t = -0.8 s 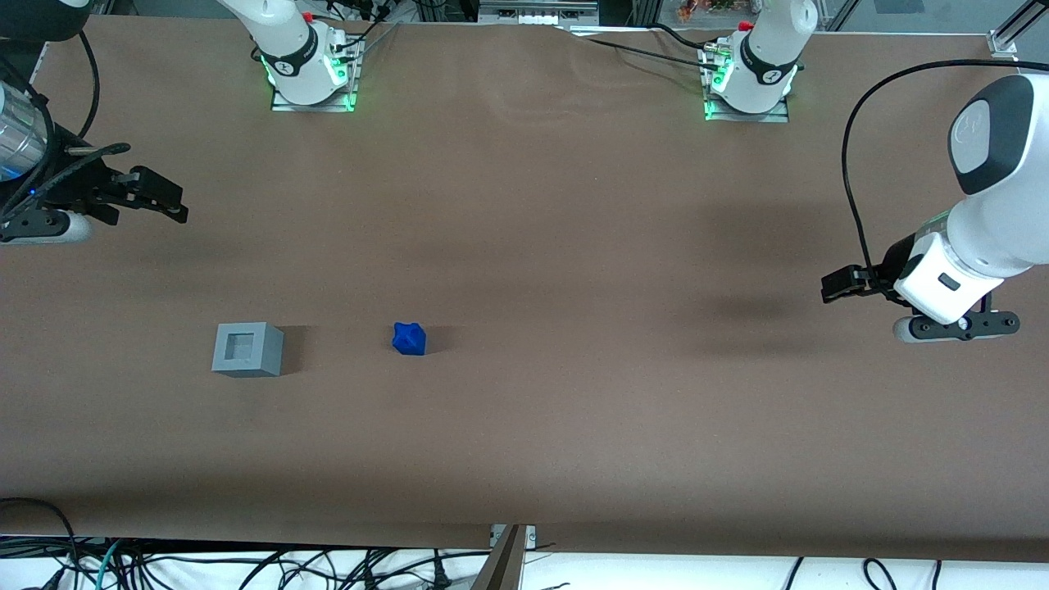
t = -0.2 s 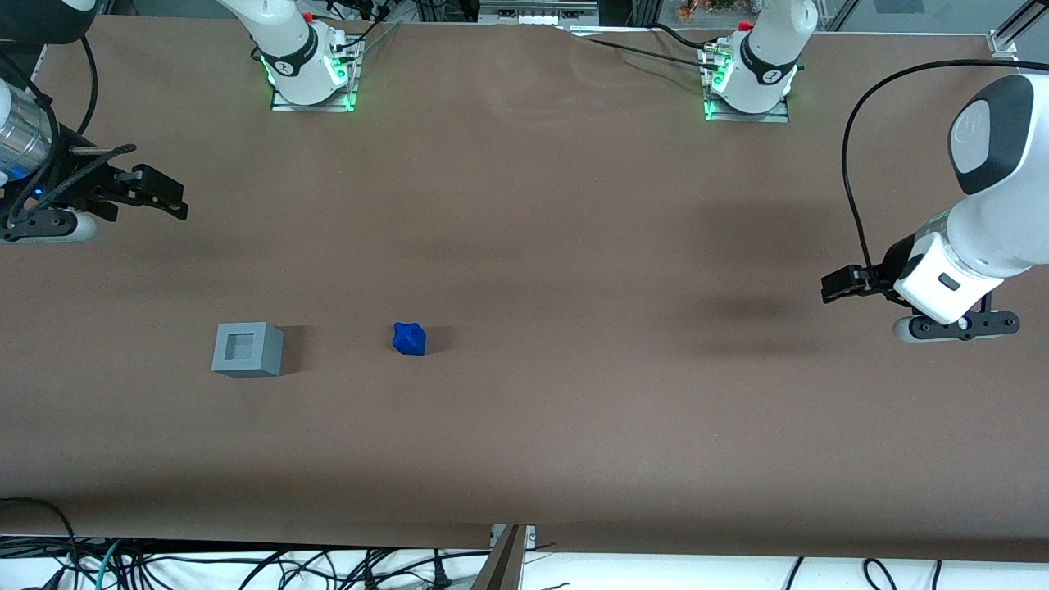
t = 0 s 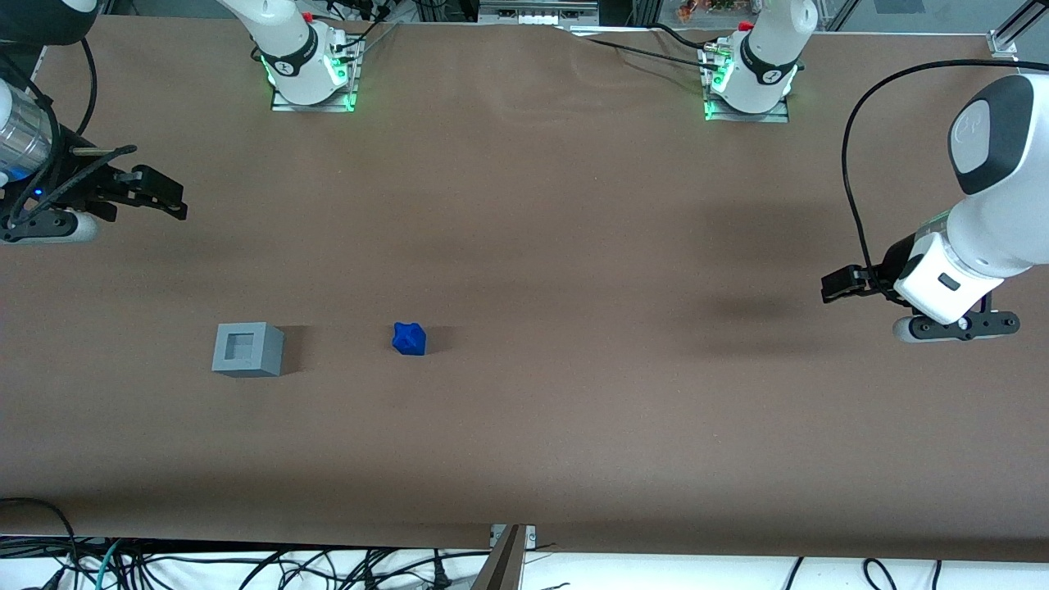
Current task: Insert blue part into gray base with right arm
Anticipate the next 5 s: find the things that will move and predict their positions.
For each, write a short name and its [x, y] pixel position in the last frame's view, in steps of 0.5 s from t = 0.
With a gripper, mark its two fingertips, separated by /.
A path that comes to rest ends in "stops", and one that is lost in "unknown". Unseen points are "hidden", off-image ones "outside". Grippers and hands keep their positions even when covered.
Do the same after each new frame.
blue part: [410, 339] [410, 339] [410, 339] [410, 339] [410, 339] [410, 339] [410, 339] [410, 339] [410, 339] [347, 333] [274, 327]
gripper: [117, 215]/[180, 213] [117, 214]/[181, 212] [117, 214]/[181, 211] [143, 226]/[204, 224] [281, 279]/[333, 280] [374, 312]/[419, 317] [385, 322]/[427, 327] [390, 329]/[426, 333] [396, 337]/[419, 339] [359, 338]/[384, 339] [227, 335]/[253, 331]

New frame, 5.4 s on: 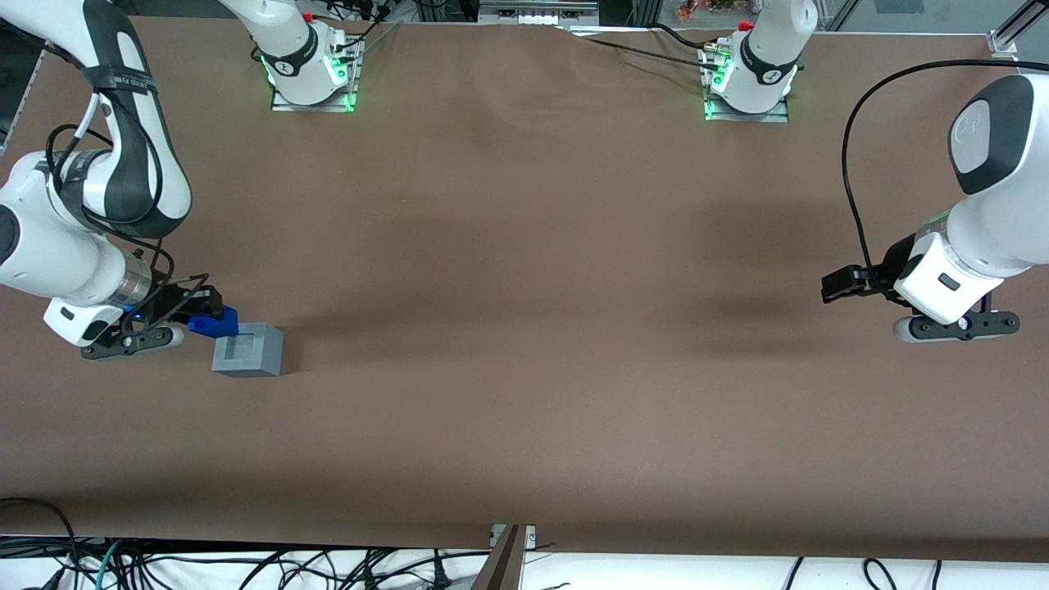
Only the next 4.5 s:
blue part: [215, 321] [219, 327] [222, 333] [226, 339] stops
gripper: [194, 320]/[220, 315] [199, 325]/[224, 320] [205, 331]/[229, 327] [207, 336]/[232, 331] [209, 339]/[234, 335] [213, 345]/[237, 342] [199, 348]/[244, 344] [168, 320]/[219, 313] [117, 224]/[175, 216] [112, 210]/[173, 202]

